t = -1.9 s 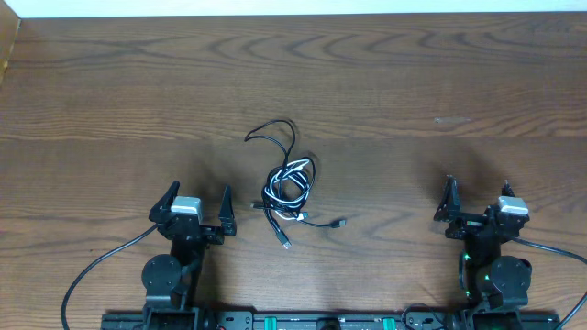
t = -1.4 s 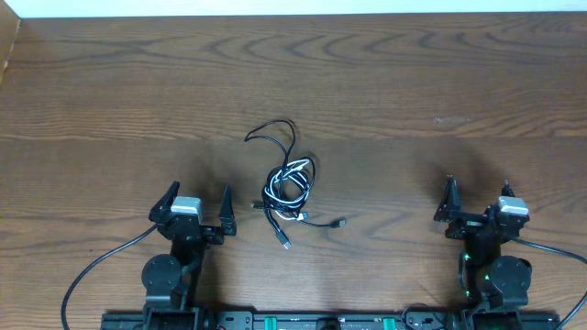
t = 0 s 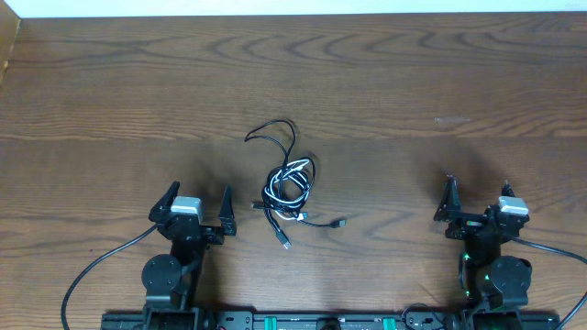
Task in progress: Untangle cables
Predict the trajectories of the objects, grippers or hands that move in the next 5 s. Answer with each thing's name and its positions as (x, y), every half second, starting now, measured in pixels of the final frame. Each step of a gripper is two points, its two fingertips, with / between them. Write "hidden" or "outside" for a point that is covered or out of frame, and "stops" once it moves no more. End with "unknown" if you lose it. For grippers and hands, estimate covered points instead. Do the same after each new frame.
robot's left gripper: (180, 183)/(228, 188) (180, 183)/(228, 188) (185, 192)/(231, 197) (185, 184)/(232, 188) (190, 174)/(236, 171) (201, 173)/(244, 168) (217, 174)/(260, 171) (235, 169)/(277, 170) (236, 184)/(277, 183) (240, 185)/(278, 185) (243, 189)/(277, 189)

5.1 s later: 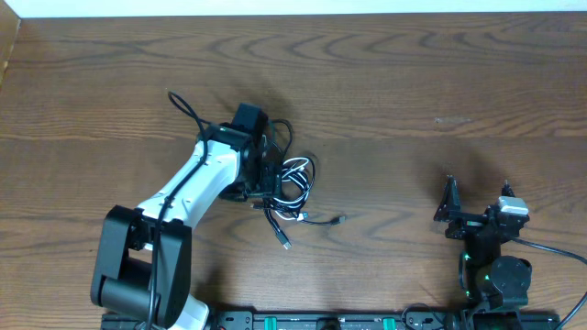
black cable: (285, 182) (287, 183) (291, 184) (292, 184) (292, 183) (292, 153) (295, 124) (305, 110) (313, 105) (308, 96) (295, 82)
white cable: (288, 187) (291, 188) (296, 189) (297, 189) (296, 188) (304, 162) (309, 138) (318, 127) (325, 124) (319, 114) (305, 102)
robot's left gripper: (243, 192)/(277, 192) (249, 194)/(274, 194) (263, 193)/(285, 194) (267, 198)/(281, 198) (276, 196)/(278, 196) (281, 156)/(283, 156) (282, 126)/(284, 127) (295, 112)/(297, 113) (304, 106)/(306, 108) (300, 96)/(302, 98) (285, 80)/(287, 81)
robot's right gripper: (452, 179)/(502, 187) (452, 179)/(502, 187) (452, 179)/(502, 187) (452, 179)/(502, 187) (452, 179)/(502, 187) (452, 179)/(502, 187) (452, 179)/(502, 187) (452, 179)/(502, 187) (450, 175)/(500, 178) (431, 170)/(480, 163) (389, 155)/(423, 126)

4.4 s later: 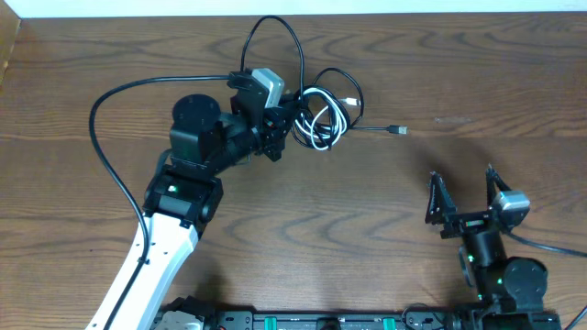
black cable: (311, 99) (298, 85) (289, 68) (294, 70) (308, 82) (312, 86) (315, 89) (300, 85) (293, 85) (294, 98) (291, 116)
white cable: (322, 116) (308, 104) (295, 85) (296, 87) (312, 100) (317, 103) (318, 105) (295, 96) (281, 93) (280, 106) (277, 121)
robot's left gripper: (302, 98)/(304, 99) (293, 86)/(295, 88) (272, 63)/(274, 65) (278, 69)/(280, 70) (294, 83)/(295, 84) (302, 84)/(304, 86) (302, 84)/(304, 86) (268, 74)/(270, 75) (261, 71)/(263, 72) (260, 73)/(261, 75) (252, 72)/(254, 74)
robot's right gripper: (435, 175)/(484, 170) (396, 153)/(434, 129) (400, 128)/(416, 113) (403, 102)/(400, 106) (389, 103)/(387, 107) (387, 109)/(387, 109) (412, 103)/(412, 103) (446, 98)/(446, 98) (463, 97)/(463, 97) (491, 96)/(491, 96) (516, 98)/(516, 98)

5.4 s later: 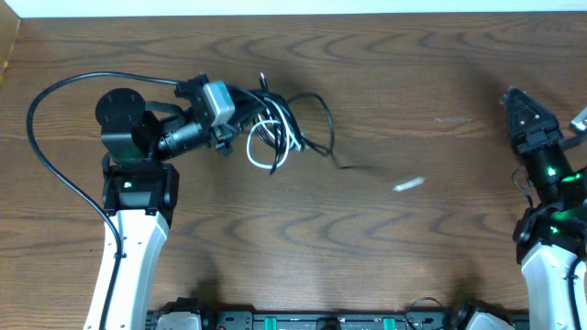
black cable: (289, 130) (288, 135) (289, 118) (306, 121) (324, 129) (322, 118) (321, 107) (325, 106) (330, 106) (312, 119) (314, 121)
white cable: (274, 134) (273, 143) (273, 127) (292, 132) (311, 142) (306, 130) (296, 122) (293, 120) (293, 119) (284, 114) (281, 105)
robot's left gripper: (270, 97)/(271, 99) (276, 110)/(277, 113) (266, 76)/(268, 79) (302, 89)/(303, 93) (311, 95)/(312, 98) (299, 87)/(300, 91) (283, 79)/(284, 82) (281, 78)/(283, 81) (280, 78)/(281, 81) (270, 73)/(272, 76) (267, 67)/(268, 70)
robot's right gripper: (511, 91)/(512, 104) (469, 102)/(476, 108) (378, 151)/(396, 121) (337, 173)/(356, 128) (349, 143)/(349, 143) (378, 120)/(378, 120) (421, 103)/(421, 103) (455, 101)/(455, 101) (482, 105)/(485, 105) (469, 102)/(508, 116) (421, 122)/(451, 105)

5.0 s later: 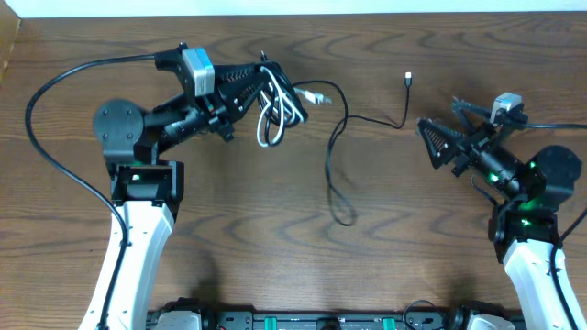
black cable: (314, 121) (298, 100) (307, 110) (319, 122) (330, 134) (333, 135) (343, 141) (352, 150) (356, 152) stops
white cable: (281, 105) (274, 88) (288, 104) (305, 117) (322, 124) (326, 128) (335, 141) (342, 151) (353, 145) (364, 138) (370, 137)
robot's left gripper: (267, 67)/(268, 70) (256, 59)/(258, 61) (262, 64)/(264, 67) (299, 86)/(301, 89) (304, 90)/(306, 92) (315, 95)/(317, 97) (325, 102)/(326, 104) (340, 117)/(341, 120) (342, 120)/(342, 123) (338, 115)/(339, 118) (338, 115)/(339, 118)
robot's right gripper: (421, 122)/(451, 105) (420, 128)/(438, 97) (385, 118)/(400, 106) (353, 119)/(376, 102) (350, 120)/(380, 107) (368, 128)/(404, 99) (358, 149)/(376, 112) (360, 143)/(365, 130) (371, 130)/(371, 130) (428, 105)/(428, 105) (470, 106)/(476, 105)

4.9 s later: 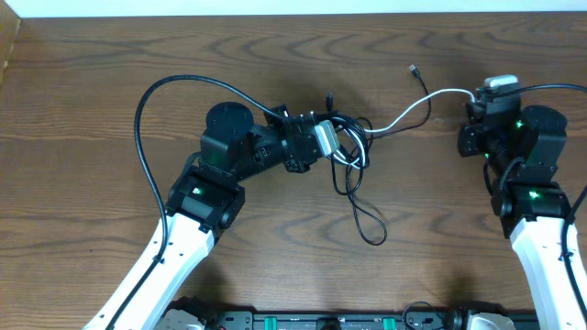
black cable: (359, 156) (359, 156) (361, 159) (364, 164) (365, 166) (366, 166) (361, 158) (353, 146) (350, 139) (350, 135) (348, 128)
white cable: (373, 134) (355, 151) (355, 154) (359, 161) (361, 164) (362, 164) (354, 157) (342, 140) (340, 134) (338, 127) (340, 124)
robot's left gripper: (338, 115)/(339, 118) (338, 115)/(339, 118) (345, 118)/(346, 121) (355, 128)/(355, 131) (358, 129)/(358, 132) (359, 132)/(359, 135) (345, 120)/(345, 123) (330, 101)/(332, 104) (329, 99)/(330, 102) stops
robot's right gripper: (471, 105)/(471, 105) (433, 113)/(479, 103) (394, 145)/(420, 110) (382, 165)/(397, 121) (369, 164)/(380, 129) (382, 133)/(382, 133) (380, 138)/(408, 112) (372, 153)/(385, 111) (356, 139)/(365, 108) (344, 129)/(350, 119) (350, 119)/(350, 119)

